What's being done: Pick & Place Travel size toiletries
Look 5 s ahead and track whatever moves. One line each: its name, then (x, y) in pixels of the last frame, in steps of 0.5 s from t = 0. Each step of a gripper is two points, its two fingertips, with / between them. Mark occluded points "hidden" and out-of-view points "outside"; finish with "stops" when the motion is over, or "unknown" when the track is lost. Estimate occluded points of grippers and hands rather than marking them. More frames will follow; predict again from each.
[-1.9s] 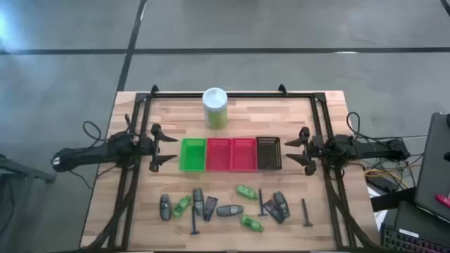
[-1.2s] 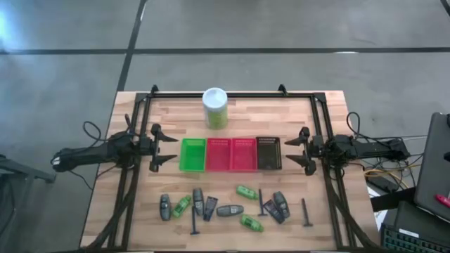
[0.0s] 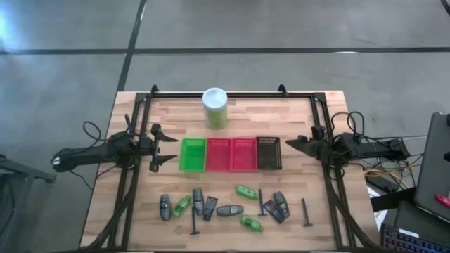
dark disposable razor: (306, 213) (306, 213) (306, 213) (306, 213) (306, 213) (306, 213) (306, 213) (306, 213) (305, 209) (288, 176) (271, 153)
robot's right gripper: (293, 145)/(285, 142) (292, 137)/(286, 136) (281, 141)/(281, 141) (290, 178)/(304, 173) (303, 207)/(317, 203) (302, 213)/(313, 210) (301, 219)/(311, 215) (304, 217)/(308, 216) (304, 214)/(305, 214) (285, 178)/(286, 178) (272, 153)/(273, 153)

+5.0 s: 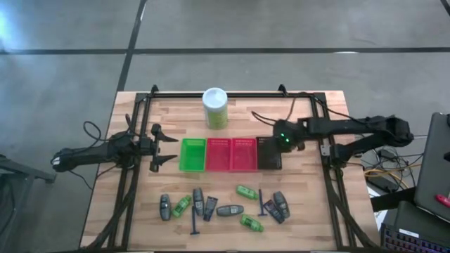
robot's left gripper: (179, 142)/(178, 156) (179, 142)/(178, 156) (179, 142)/(178, 156) (179, 142)/(178, 156) (179, 142)/(178, 156) (179, 142)/(178, 156) (177, 141)/(173, 148) (175, 133)/(171, 134) (157, 147)/(165, 150) (151, 179)/(162, 184) (156, 204)/(169, 206)
robot's right gripper: (272, 153)/(273, 153) (266, 158)/(268, 158) (267, 156)/(272, 154) (275, 161)/(284, 157) (277, 187)/(289, 181) (269, 194)/(282, 187) (269, 189)/(280, 183) (268, 186)/(277, 179) (271, 183)/(280, 174) (279, 175)/(288, 165) (285, 173)/(294, 165)

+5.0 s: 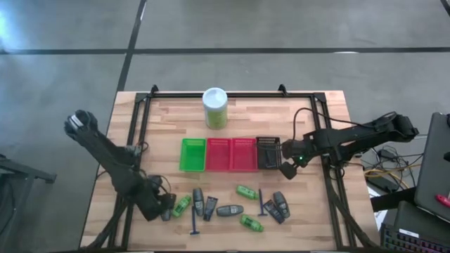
gray toiletry bottle: (165, 207) (165, 207) (161, 207) (169, 188) (177, 169) (184, 150) (191, 151) (193, 154) (198, 153) stops
robot's left gripper: (156, 204)/(169, 206) (157, 206)/(170, 208) (155, 206)/(168, 208) (158, 206)/(167, 209) (172, 184)/(180, 184) (183, 146)/(191, 146) (190, 151)/(198, 153) (190, 151)/(199, 154) (190, 149)/(201, 153) (173, 178)/(183, 187) (172, 202)/(182, 211)

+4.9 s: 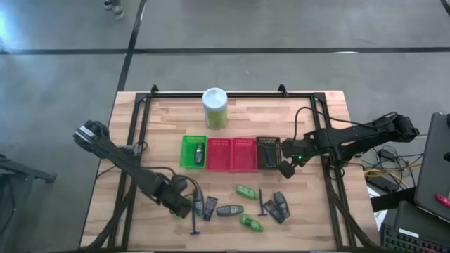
green toiletry bottle: (181, 206) (181, 206) (182, 206) (183, 206) (186, 203) (191, 192) (199, 169) (216, 152) (220, 152) stops
robot's left gripper: (173, 200)/(183, 209) (175, 203)/(185, 212) (174, 205)/(184, 214) (173, 205)/(183, 215) (176, 207)/(182, 214) (182, 200)/(187, 206) (196, 162)/(199, 170) (212, 150)/(214, 159) (215, 150)/(218, 158) stops
robot's right gripper: (282, 172)/(292, 163) (282, 173)/(292, 164) (282, 173)/(292, 164) (282, 173)/(292, 164) (282, 172)/(291, 164) (268, 176)/(273, 168) (246, 162)/(250, 158) (229, 156)/(236, 150) (223, 156)/(230, 149) stops

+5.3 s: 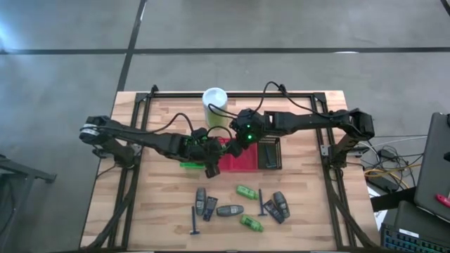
green toiletry bottle: (223, 150) (231, 152) (240, 154) (245, 154) (238, 148) (239, 151) (241, 156) stops
robot's left gripper: (217, 147)/(221, 156) (216, 149)/(220, 160) (207, 153)/(211, 165) (205, 146)/(211, 157) (203, 143)/(209, 154) (202, 143)/(208, 154) (202, 141)/(209, 152) (204, 142)/(211, 154) (196, 130)/(204, 141) (208, 131)/(214, 141) (216, 130)/(222, 140)
robot's right gripper: (224, 152)/(227, 150) (227, 150)/(229, 148) (253, 152)/(255, 150) (245, 155)/(247, 153) (243, 146)/(248, 141) (238, 143)/(244, 136) (239, 141)/(243, 133) (262, 160)/(264, 152) (283, 149)/(282, 139) (291, 160)/(284, 148) (297, 165)/(288, 151)

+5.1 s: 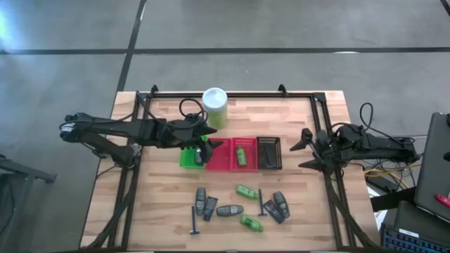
robot's left gripper: (216, 130)/(222, 140) (216, 130)/(222, 140) (219, 136)/(223, 148) (222, 143)/(227, 151) (225, 125)/(232, 132) (226, 124)/(233, 131) (226, 124)/(233, 132) (226, 124)/(233, 132) (224, 142)/(231, 147) (219, 161)/(226, 166) (202, 192)/(210, 199)

